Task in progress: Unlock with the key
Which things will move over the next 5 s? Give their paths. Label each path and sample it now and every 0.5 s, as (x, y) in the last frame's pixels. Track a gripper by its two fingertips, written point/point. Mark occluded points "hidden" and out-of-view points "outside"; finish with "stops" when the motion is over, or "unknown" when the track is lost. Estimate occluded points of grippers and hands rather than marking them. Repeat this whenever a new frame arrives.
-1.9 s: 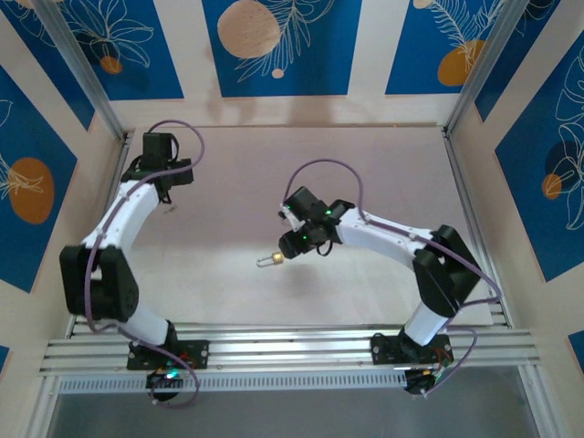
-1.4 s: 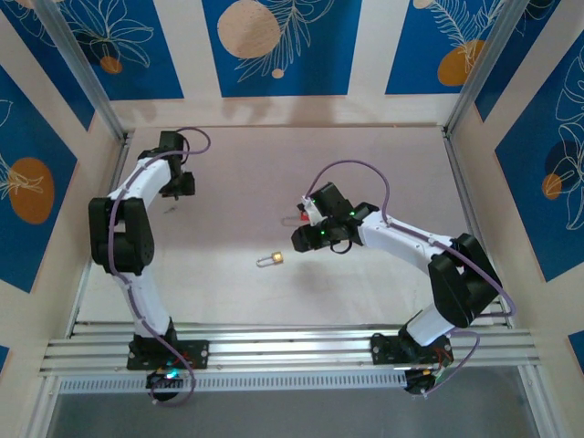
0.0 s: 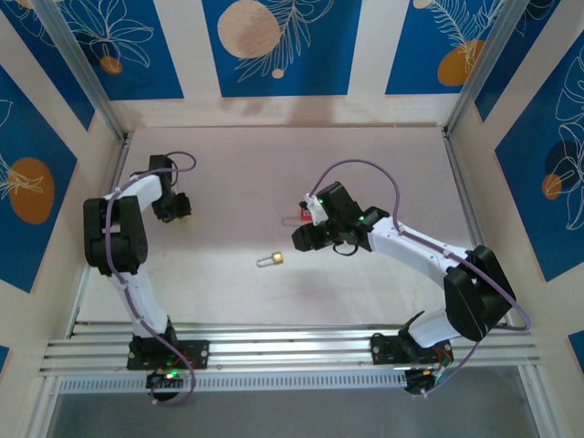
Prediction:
robot's left gripper: (180, 218)/(187, 216) (183, 220)/(184, 220) (199, 211)/(199, 211) (280, 242)/(280, 242) (314, 270)/(314, 271) (328, 265)/(328, 265) (326, 258)/(328, 258) (326, 248)/(338, 252) (272, 223)/(289, 226) (239, 240)/(259, 241) (237, 237)/(257, 239)
robot's right gripper: (295, 241)/(307, 237) (295, 242)/(306, 237) (297, 240)/(308, 236) (346, 226)/(359, 227) (357, 227)/(370, 230) (355, 234)/(368, 236) (358, 233)/(371, 236) (359, 235)/(372, 238) (337, 251)/(344, 253) (329, 253)/(334, 255) (330, 251)/(335, 254)

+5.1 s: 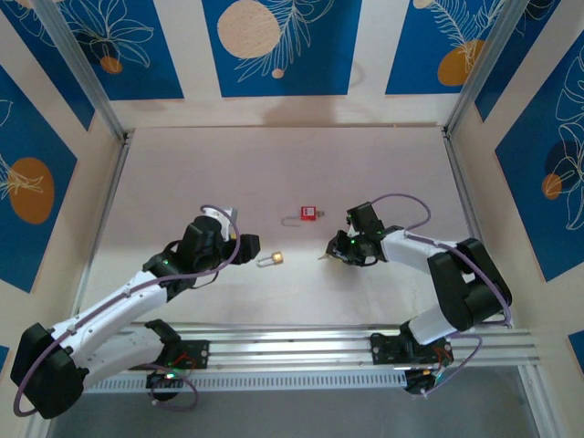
small silver key: (325, 256) (325, 252) (324, 243) hidden (321, 232) stops
robot's left gripper: (237, 238)/(257, 239) (237, 239)/(258, 241) (241, 239)/(267, 244) (283, 237)/(301, 256) (306, 229)/(320, 251) (314, 233)/(322, 246) (317, 235)/(322, 244) (319, 239)/(320, 241) stops
robot's right gripper: (329, 252)/(334, 254) (328, 251)/(329, 251) (323, 234)/(323, 234) stops

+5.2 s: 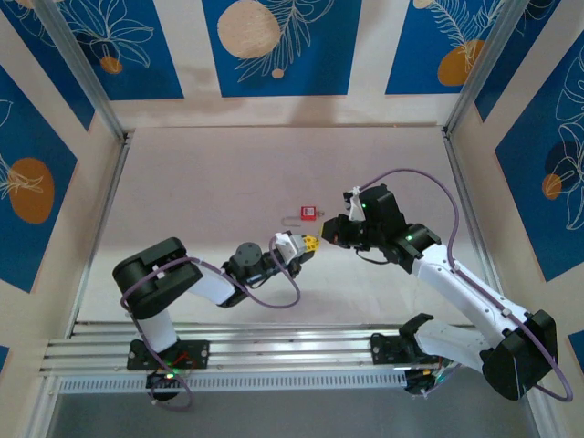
small silver key: (319, 235) (318, 239) (320, 233) (318, 220) (309, 224) (313, 223) stops
robot's left gripper: (319, 242)/(319, 242) (316, 243)/(316, 244) (317, 235)/(317, 236) (314, 218)/(314, 218) (303, 222)/(303, 222) (307, 220)/(307, 220) stops
robot's right gripper: (322, 231)/(322, 231) (326, 233)/(326, 233) (329, 226)/(334, 229) (346, 205)/(352, 209) (330, 211)/(335, 218) (319, 214)/(323, 221) (316, 216)/(317, 219) (318, 218)/(318, 219) stops

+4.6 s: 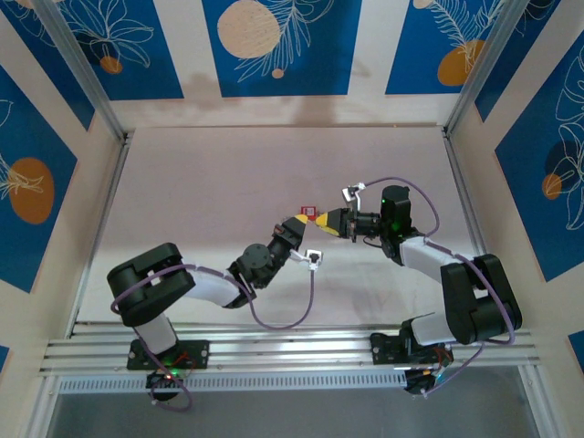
small silver key: (313, 221) (316, 222) (317, 224) (316, 224) (316, 225) (316, 225) (315, 225) (315, 225) (319, 223) (336, 218) (338, 222)
robot's left gripper: (305, 217)/(305, 217) (308, 219)/(308, 219) (309, 221)/(309, 221) (309, 221)/(309, 221) (309, 222)/(309, 222) (309, 222)/(309, 223) (309, 222)/(309, 223) (308, 222)/(308, 222) (309, 218)/(306, 225) (295, 203)/(297, 224) (254, 174)/(271, 196)
robot's right gripper: (317, 221)/(317, 222) (321, 219)/(321, 220) (321, 218)/(321, 220) (321, 218)/(322, 222) (319, 220)/(322, 225) (317, 219)/(318, 223) (316, 223)/(317, 226) (316, 224)/(317, 225) (322, 221)/(322, 221) (338, 216)/(338, 216) (341, 220)/(341, 220)

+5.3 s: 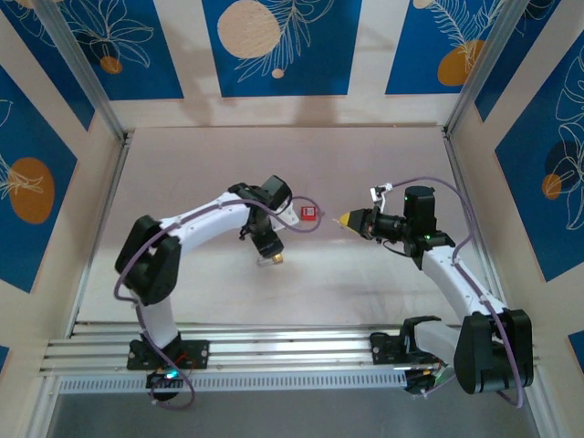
small silver key: (339, 222) (339, 222) (339, 223) (339, 224) (339, 224) (340, 226) (338, 231) (335, 231) (330, 233) stops
brass padlock: (270, 260) (270, 260) (270, 260) (270, 260) (271, 260) hidden hidden (308, 230) (309, 231) stops
robot's left gripper: (261, 230)/(272, 250) (266, 245)/(275, 264) (271, 248)/(278, 265) (273, 252)/(278, 264) (274, 254)/(277, 260) (279, 238)/(282, 244) (285, 229)/(287, 235) (306, 227)/(308, 235) (310, 230)/(312, 237) (311, 233)/(313, 240) (312, 236)/(313, 242)
robot's right gripper: (341, 219)/(341, 220) (342, 219)/(342, 220) (342, 220)/(342, 221) (342, 222)/(342, 222) (342, 222)/(342, 222) (343, 223)/(343, 224) (341, 229)/(341, 229) (337, 229)/(337, 229) (332, 232)/(333, 232) (328, 236)/(328, 236) (327, 237)/(327, 237)

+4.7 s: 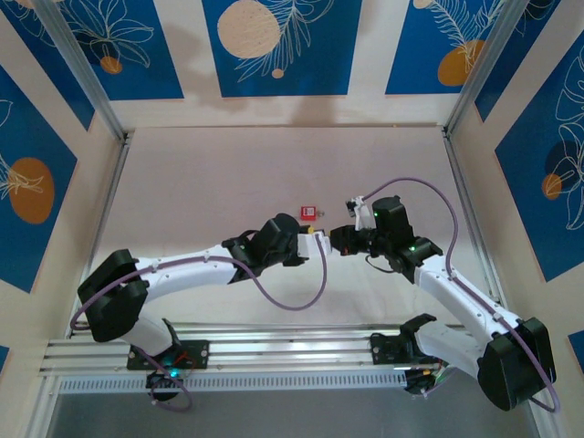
small silver key: (328, 235) (328, 235) (327, 236) (326, 236) (325, 237) (325, 237) (323, 238) (321, 240) (318, 242) (321, 241) (324, 239)
robot's left gripper: (313, 234)/(314, 241) (312, 236)/(313, 242) (313, 237)/(314, 244) (312, 236)/(313, 243) (310, 237)/(311, 243) (311, 239)/(312, 245) (309, 241)/(310, 247) (309, 244)/(309, 251) (308, 247)/(309, 253) (309, 247)/(310, 253) (314, 244)/(315, 249)
robot's right gripper: (327, 236)/(328, 236) (327, 237)/(327, 237) (327, 236)/(327, 236) (325, 238)/(326, 238) (323, 238)/(324, 238) (323, 239)/(323, 239) (321, 241)/(321, 241) (317, 244)/(317, 244) (316, 245)/(316, 245) (317, 245)/(317, 245) (322, 240)/(324, 240)

